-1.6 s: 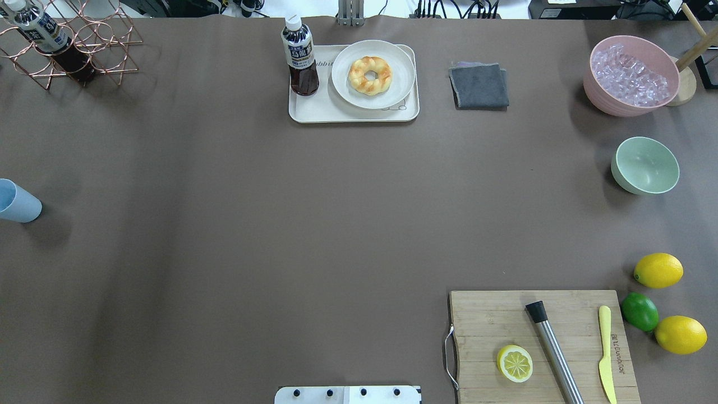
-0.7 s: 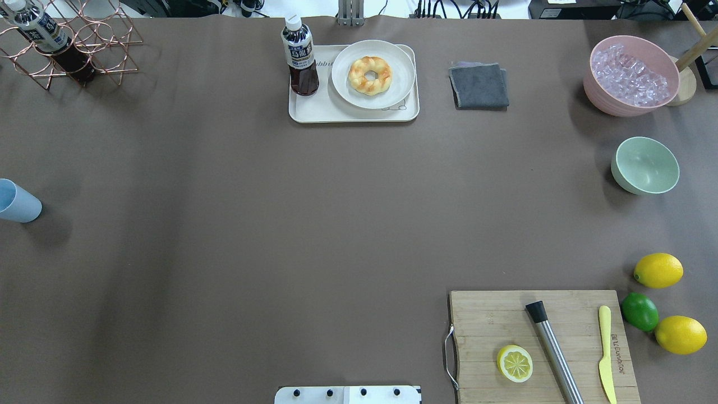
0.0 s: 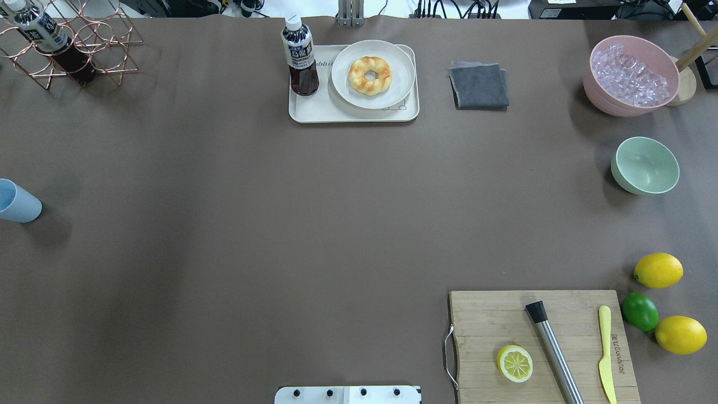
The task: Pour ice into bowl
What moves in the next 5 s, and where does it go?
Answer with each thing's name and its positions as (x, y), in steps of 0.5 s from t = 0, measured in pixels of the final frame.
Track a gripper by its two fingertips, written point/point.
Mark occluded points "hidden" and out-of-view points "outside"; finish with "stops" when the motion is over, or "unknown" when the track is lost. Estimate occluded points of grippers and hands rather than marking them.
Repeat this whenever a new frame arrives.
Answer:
green bowl: (645, 166) (645, 166) (645, 166) (645, 166) (645, 166) (645, 166) (645, 166) (645, 166) (641, 161) (629, 153) (607, 130)
robot's left gripper: outside outside outside outside outside outside/(22, 138) outside/(35, 166) (5, 215)/(36, 185) (15, 215)/(42, 186) (9, 218)/(34, 189) outside/(22, 191)
robot's right gripper: outside outside outside (691, 134)/outside (661, 132)/(700, 128) (657, 141)/(694, 135) (653, 147)/(690, 141) (655, 157)/(673, 154) (661, 160)/(663, 160) (653, 150)/(655, 150) (641, 130)/(643, 129)

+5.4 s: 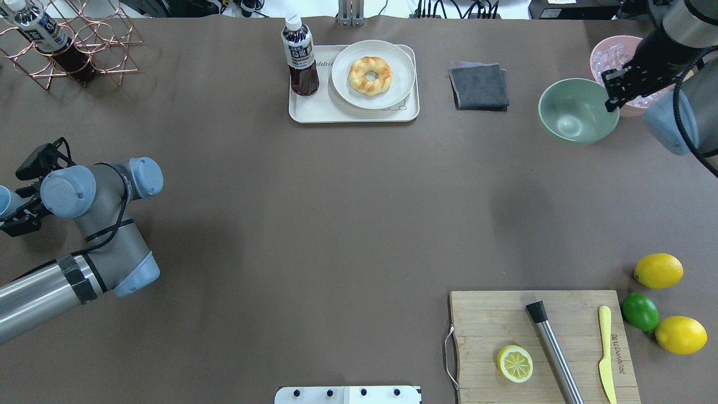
green bowl: (578, 111) (487, 113) (396, 126) (324, 148) (275, 178) (265, 197) (264, 205) stops
robot's left gripper: outside/(19, 195) (4, 221)/(27, 191) (16, 214)/(35, 181) (16, 222)/(33, 188) (11, 227)/(29, 193) outside/(14, 195) outside/(3, 201) outside/(7, 198) (13, 194)/(29, 168) (48, 167)/(67, 139) (114, 153)/(133, 125)
robot's right gripper: (608, 110)/(611, 110) (524, 103)/(527, 102) (433, 126)/(435, 126) (361, 144)/(364, 144) (310, 173)/(312, 173) (292, 193)/(294, 193) (295, 205)/(297, 204) (295, 181)/(309, 180) (312, 121)/(354, 121) (448, 78)/(491, 72) (604, 70)/(643, 65)

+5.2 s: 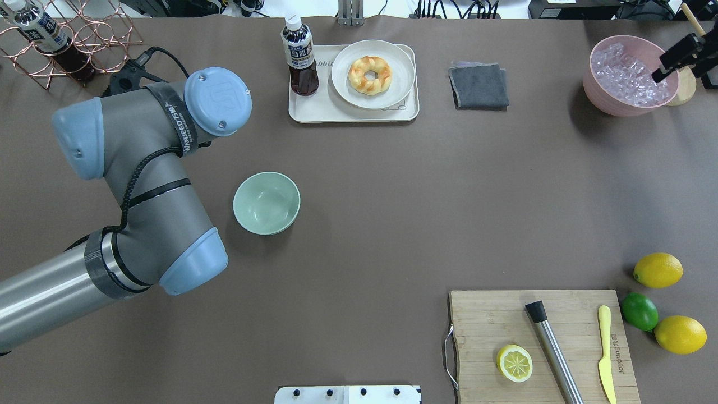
light blue cup: hidden (221, 158) (254, 163) (280, 172) (291, 183) (300, 193) (296, 194) (287, 192) (284, 189) (283, 187) (285, 174)
robot's left gripper: (143, 155)/(162, 126) (190, 166)/(210, 137) (233, 176)/(252, 147) (262, 182)/(279, 152) (286, 204)/(300, 174) (297, 209)/(310, 179) (298, 211)/(309, 179) (290, 210)/(297, 178) (284, 212)/(286, 179) (290, 204)/(288, 172) (296, 191)/(290, 158)
robot's right gripper: (653, 80)/(690, 75) (707, 123)/outside outside outside outside stops

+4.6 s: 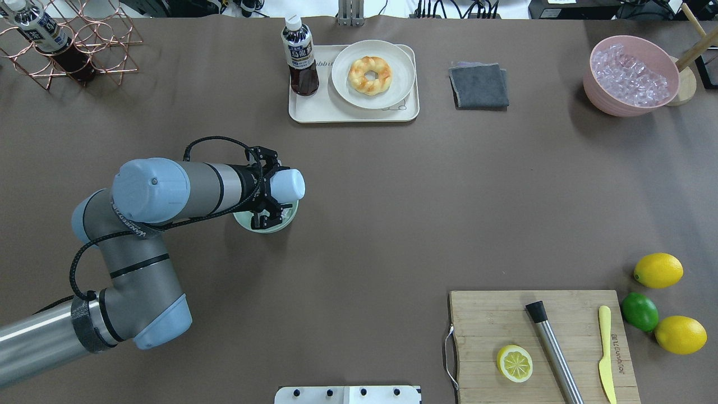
light blue cup: (283, 186) (286, 173) (257, 166) (206, 156) (120, 167) hidden hidden hidden hidden hidden hidden
robot's left gripper: (291, 203)/(289, 171) (297, 189)/(291, 156) (286, 180)/(278, 147) (210, 174)/(209, 141) (118, 187)/(121, 154) outside outside outside outside outside outside/(14, 197)
robot's right gripper: outside outside outside outside outside outside outside (716, 129)/outside stops

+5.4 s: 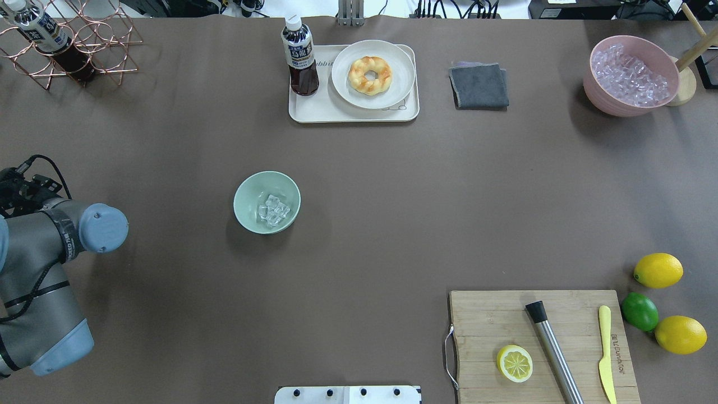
robot's left gripper: outside/(19, 190) outside/(37, 158) outside/(5, 101) outside outside outside outside outside outside stops
robot's right gripper: outside outside outside outside outside outside outside outside outside (625, 110)/(672, 116) (474, 120)/(519, 127)

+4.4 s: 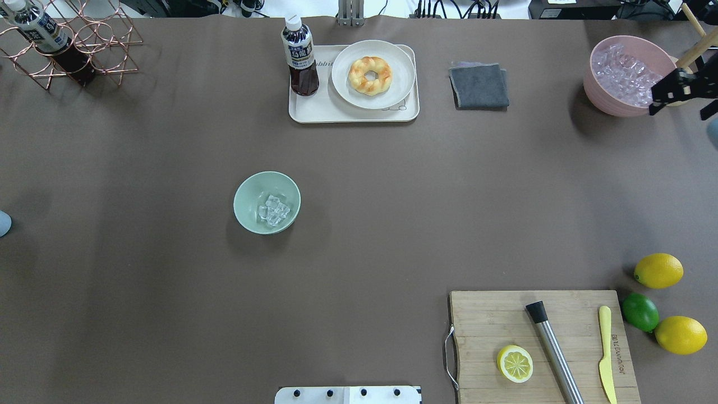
green bowl: (267, 203) (267, 203) (267, 203) (267, 203) (267, 203) (265, 203) (265, 201) (267, 181) (341, 148) (415, 115) (519, 114)
clear ice cubes: (273, 210) (273, 210) (273, 210) (273, 210) (273, 210) (271, 210) (270, 208) (271, 191) (341, 160) (410, 128) (512, 126)
robot's right gripper: (647, 113)/(694, 117) (496, 116)/(541, 123) (372, 139)/(416, 146) (298, 166)/(342, 169) (270, 194)/(313, 194) (284, 198)/(301, 198) (294, 199)/(305, 199) (296, 184)/(299, 184) (331, 133)/(333, 133) (441, 105)/(443, 105) (570, 105)/(572, 104)

